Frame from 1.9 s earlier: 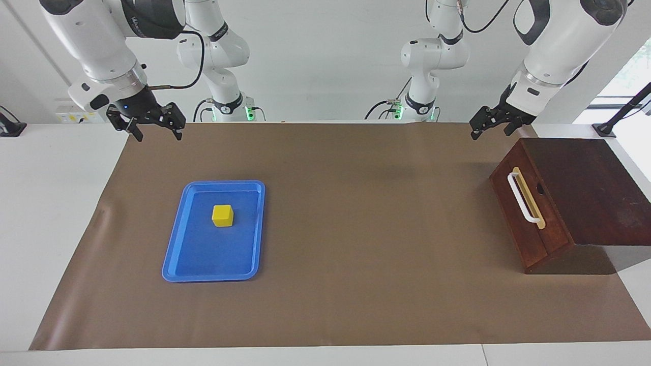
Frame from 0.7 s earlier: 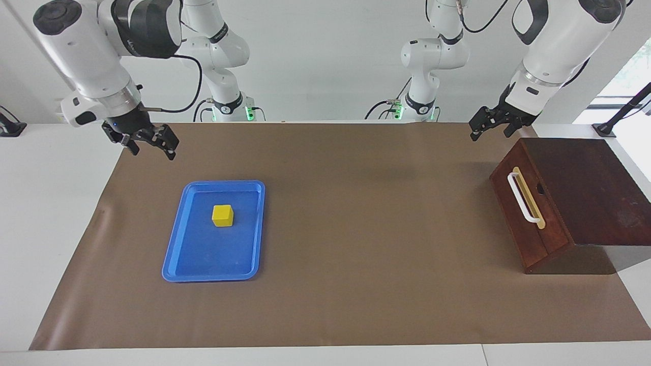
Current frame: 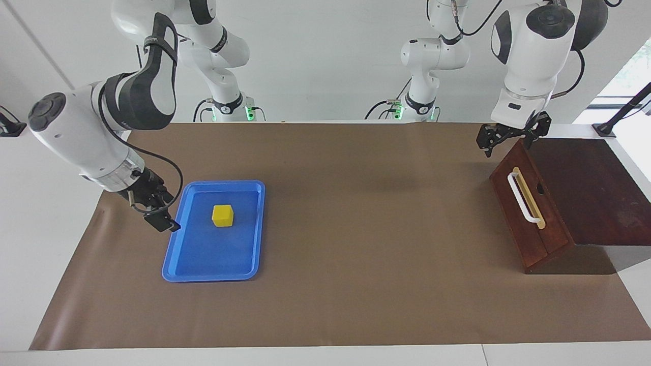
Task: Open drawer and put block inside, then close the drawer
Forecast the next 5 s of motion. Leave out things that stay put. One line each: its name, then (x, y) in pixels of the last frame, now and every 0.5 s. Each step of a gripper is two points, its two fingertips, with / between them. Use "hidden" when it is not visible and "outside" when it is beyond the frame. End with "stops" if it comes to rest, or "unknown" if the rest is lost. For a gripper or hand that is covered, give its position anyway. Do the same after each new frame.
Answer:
wooden drawer with white handle: (557, 203) (557, 203) (557, 203) (557, 203) (557, 203) (543, 203) (527, 203) (514, 203) stops
robot's left gripper: (491, 155)/(527, 147) (482, 186)/(516, 175) (493, 198)/(526, 188) (494, 202)/(526, 193) (493, 212)/(524, 203) (481, 216)/(512, 207) (454, 215)/(485, 207) (442, 214)/(472, 205) (426, 215)/(455, 206) (437, 211)/(467, 200) (446, 209)/(474, 196)
robot's right gripper: (174, 202)/(178, 228) (194, 193)/(189, 221) (204, 191)/(200, 217) (208, 197)/(203, 222) (212, 197)/(207, 221) (215, 205)/(210, 229) (218, 206)/(213, 230) (221, 207)/(216, 231) (222, 207)/(217, 231) (222, 208)/(218, 230) (224, 213)/(222, 226)

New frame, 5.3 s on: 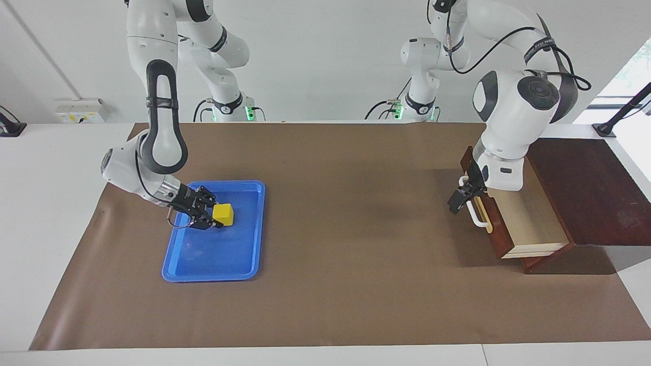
yellow block: (223, 215) (236, 211) (253, 205) (301, 201) (335, 204) (346, 205) (349, 205) stops
robot's left gripper: (454, 211)/(475, 195) (458, 216)/(466, 193) (461, 217)/(460, 191) (455, 217)/(445, 189) (411, 205)/(399, 178) (374, 209)/(367, 181) (368, 217)/(360, 189) (357, 217)/(352, 189) (357, 216)/(352, 191) (356, 214)/(352, 197) (358, 214)/(354, 198)
robot's right gripper: (223, 213)/(222, 226) (224, 211)/(222, 225) (253, 204)/(254, 218) (298, 198)/(299, 213) (332, 200)/(333, 216) (346, 205)/(347, 221) (345, 203)/(347, 219) (346, 202)/(348, 217) stops

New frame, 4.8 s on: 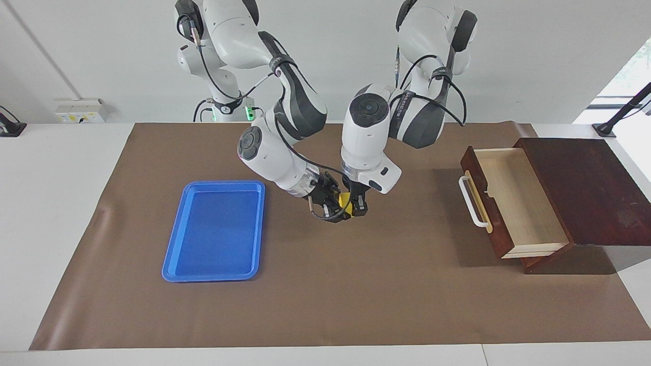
yellow block: (347, 204) (362, 203) (433, 192) (501, 186) (521, 187) (517, 193) (508, 197) stops
robot's left gripper: (356, 214)/(353, 198) (370, 212)/(365, 196) (431, 202)/(425, 185) (527, 194)/(518, 176) (531, 198)/(524, 181) (525, 203)/(519, 187) (516, 207)/(510, 191) (515, 206)/(509, 190) (526, 207)/(515, 181) (497, 205)/(485, 178) (481, 210)/(472, 183)
robot's right gripper: (345, 202)/(348, 218) (325, 202)/(328, 229) (244, 184)/(252, 208) (186, 154)/(205, 170) (149, 140)/(180, 145) (144, 145)/(179, 147) stops

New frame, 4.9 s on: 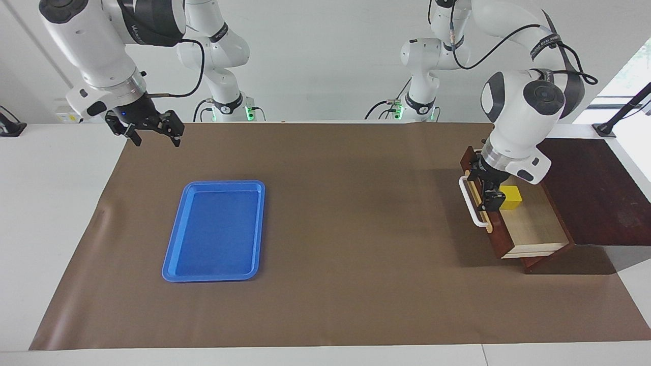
yellow block: (510, 197) (510, 197) (524, 197) hidden hidden hidden hidden hidden hidden hidden hidden
wooden drawer with white handle: (514, 203) (514, 203) (527, 203) (547, 203) (556, 203) stops
robot's left gripper: (482, 209)/(472, 182) (487, 211)/(477, 184) (505, 211)/(494, 184) (533, 209)/(520, 182) (545, 208)/(532, 181) (537, 201)/(527, 174) (513, 166)/(526, 144) (496, 152)/(522, 141) (485, 149)/(514, 140) stops

